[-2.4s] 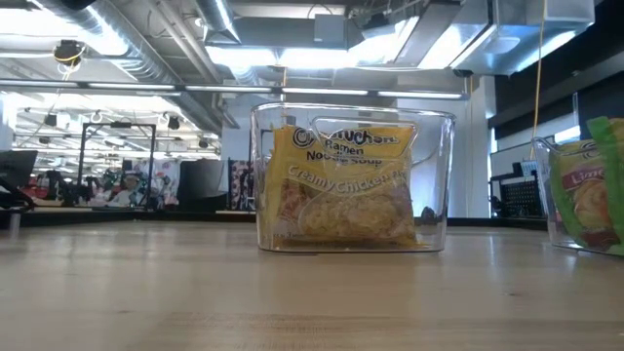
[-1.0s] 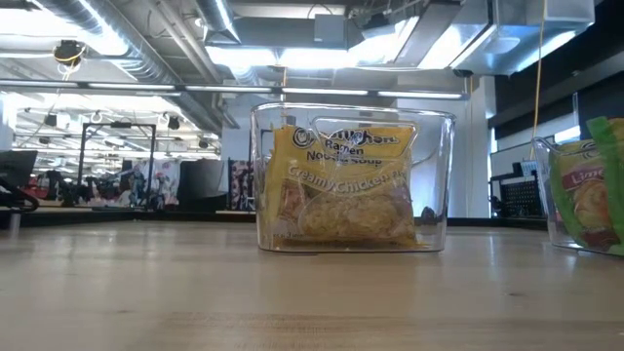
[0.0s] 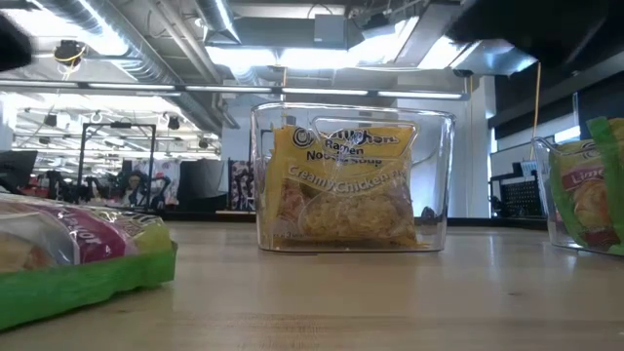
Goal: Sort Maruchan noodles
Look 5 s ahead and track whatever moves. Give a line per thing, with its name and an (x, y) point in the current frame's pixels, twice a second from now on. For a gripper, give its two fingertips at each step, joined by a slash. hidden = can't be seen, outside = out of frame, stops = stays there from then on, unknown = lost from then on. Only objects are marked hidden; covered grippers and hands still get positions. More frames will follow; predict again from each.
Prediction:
green ramen packet: (39, 257) (54, 264) (107, 278) (165, 263) (212, 228) (259, 192) (284, 192) (282, 184) (265, 165) (249, 146) hidden
robot's left gripper: outside outside (106, 221)/(47, 213) outside outside outside outside (39, 330)/outside outside outside outside
robot's right gripper: outside/(462, 21) (388, 14)/(400, 121) (368, 31)/(389, 146) (280, 137)/(335, 243) (226, 201)/(298, 299) (191, 145)/(274, 289) (185, 84)/(279, 282) (155, 127)/(237, 262) (171, 138)/(200, 184) (235, 42)/(247, 85) outside

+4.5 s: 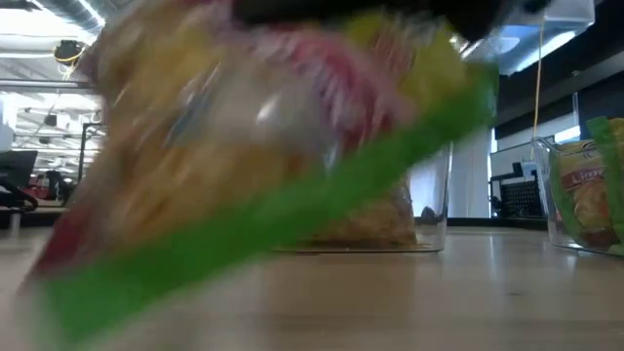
robot's left gripper: outside outside outside outside outside (64, 17)/outside (204, 13)/(203, 12) (208, 37)/(207, 37) (178, 57)/(178, 56) (163, 60)/(162, 60) (154, 69)/(154, 68)
robot's right gripper: (235, 42)/(247, 85) outside outside outside outside outside outside/(557, 22) (474, 21)/(473, 23) (467, 19)/(467, 19) (473, 38)/(472, 39) (483, 61)/(482, 61)

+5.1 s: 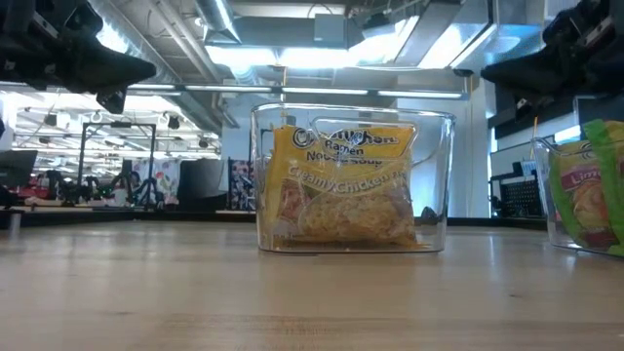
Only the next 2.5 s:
robot's left gripper: (155, 69)/(154, 69) (160, 100)/(159, 100) stops
robot's right gripper: (484, 68)/(484, 68) (495, 83)/(495, 83) stops

